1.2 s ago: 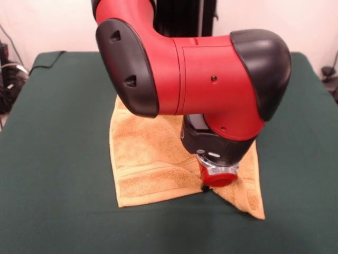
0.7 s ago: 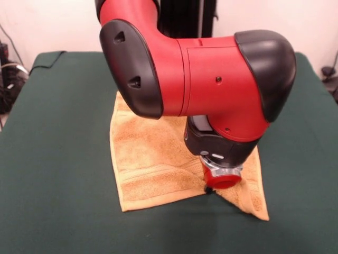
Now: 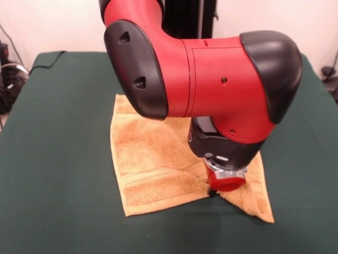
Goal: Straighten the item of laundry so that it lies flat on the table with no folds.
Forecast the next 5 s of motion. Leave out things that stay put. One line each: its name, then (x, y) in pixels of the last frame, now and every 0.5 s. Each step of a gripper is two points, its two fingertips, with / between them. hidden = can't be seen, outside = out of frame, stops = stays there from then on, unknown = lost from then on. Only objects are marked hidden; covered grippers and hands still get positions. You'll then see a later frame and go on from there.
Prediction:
orange towel: (186, 150) (190, 156) stops
gripper: (211, 187)/(211, 187) (217, 192)/(217, 192) (218, 186)/(225, 207) (219, 186)/(226, 207) (223, 172)/(230, 192) (208, 113)/(218, 130) (192, 31)/(202, 41) (174, 24)/(181, 30) (171, 62)/(176, 72) (180, 93)/(185, 106) (189, 107)/(194, 121)

